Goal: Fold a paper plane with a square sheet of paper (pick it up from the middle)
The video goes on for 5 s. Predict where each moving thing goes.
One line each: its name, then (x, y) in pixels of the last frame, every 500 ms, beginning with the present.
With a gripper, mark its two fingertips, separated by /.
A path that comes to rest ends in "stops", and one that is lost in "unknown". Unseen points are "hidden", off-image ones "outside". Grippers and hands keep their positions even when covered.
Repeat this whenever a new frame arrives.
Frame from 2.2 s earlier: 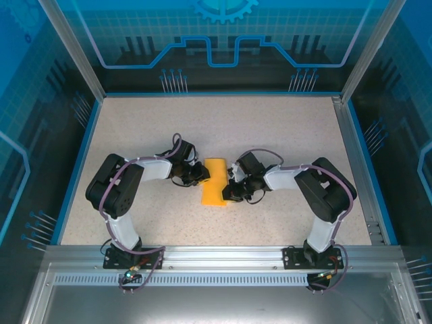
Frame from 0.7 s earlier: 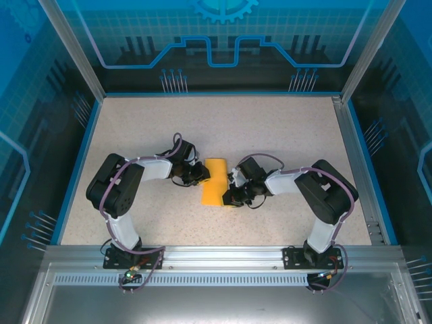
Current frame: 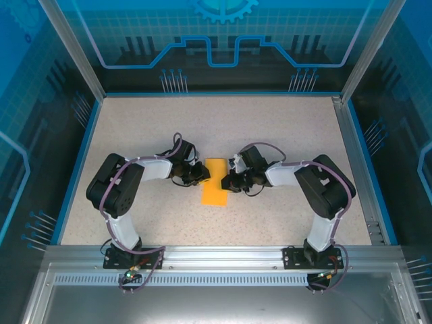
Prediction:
robot's right gripper: (220, 188)/(221, 188) (223, 189)/(223, 189) (223, 180)/(223, 180) (223, 180)/(224, 180) (223, 177)/(224, 177) (224, 171)/(224, 171) (225, 172)/(225, 172) (224, 167)/(225, 167) (225, 166)/(225, 166) (226, 165)/(226, 165) (226, 158)/(227, 159)

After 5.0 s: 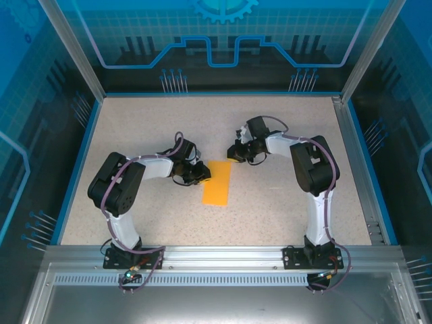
robot's left gripper: (207, 180)/(210, 179) (207, 180)/(210, 179) (205, 180)/(212, 176) (201, 179)/(209, 174) (201, 182)/(210, 177) (201, 184)/(210, 178) (206, 184)/(213, 179) (211, 177)/(217, 173) (213, 171)/(215, 169) (214, 173)/(214, 173) (214, 170)/(215, 169)
robot's right gripper: (227, 158)/(227, 159) (227, 161)/(227, 162) (227, 160)/(231, 161) (223, 177)/(228, 178) (223, 180)/(229, 182) (224, 183)/(230, 185) (224, 183)/(230, 185) (224, 183)/(229, 185) (224, 180)/(232, 182) (227, 173)/(238, 174) (215, 189)/(229, 184)

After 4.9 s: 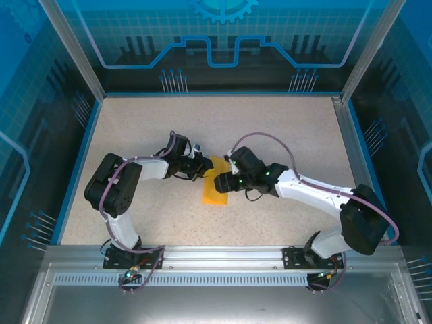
robot's left gripper: (214, 170)/(215, 169) (214, 171)/(215, 169) (214, 171)/(215, 170) (213, 172)/(214, 171) (207, 174)/(213, 168) (202, 174)/(209, 168) (204, 178)/(211, 172) (204, 179)/(211, 174) (205, 180)/(212, 176) (205, 181)/(213, 176) (207, 182)/(213, 179)
robot's right gripper: (218, 184)/(232, 180) (204, 203)/(219, 194) (206, 202)/(219, 194) (212, 198)/(217, 195) (215, 196)/(216, 195) (218, 191)/(219, 191) (223, 191)/(224, 191) (223, 186)/(224, 186) (225, 186)/(226, 185) stops

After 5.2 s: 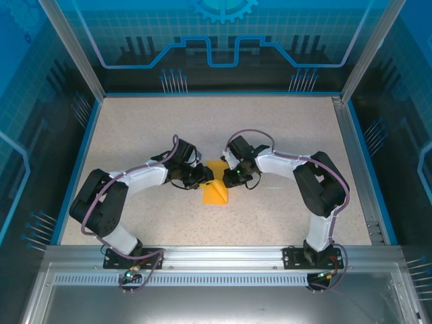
robot's left gripper: (208, 183)/(213, 180) (211, 182)/(215, 179) (211, 182)/(216, 179) (214, 180)/(217, 178) (217, 183)/(219, 181) (218, 184)/(220, 182) (218, 187)/(220, 185) stops
robot's right gripper: (226, 185)/(228, 184) (226, 184)/(227, 184) (227, 185)/(229, 185) (227, 186)/(229, 185) (227, 186)/(229, 185) (227, 186)/(229, 185) (227, 186)/(229, 185) (227, 186)/(229, 185) (223, 184)/(229, 183) (224, 190)/(229, 190) (224, 193)/(228, 193)

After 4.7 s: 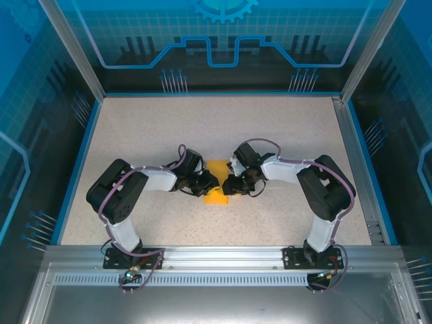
robot's left gripper: (217, 189)/(219, 187) (217, 189)/(219, 187) (217, 187)/(221, 185) (218, 186)/(222, 182) (220, 184)/(225, 180) (220, 187)/(225, 183) stops

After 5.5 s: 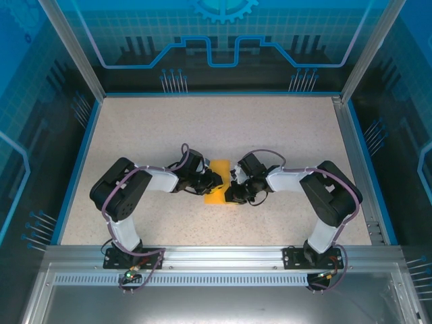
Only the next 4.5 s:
robot's left gripper: (220, 187)/(223, 185) (220, 188)/(223, 185) (220, 187)/(223, 185) (220, 187)/(224, 184) (222, 186)/(225, 184) (221, 187)/(223, 185) (215, 183)/(218, 180) (209, 180)/(212, 177) (206, 171)/(210, 168) (215, 184)/(219, 181)

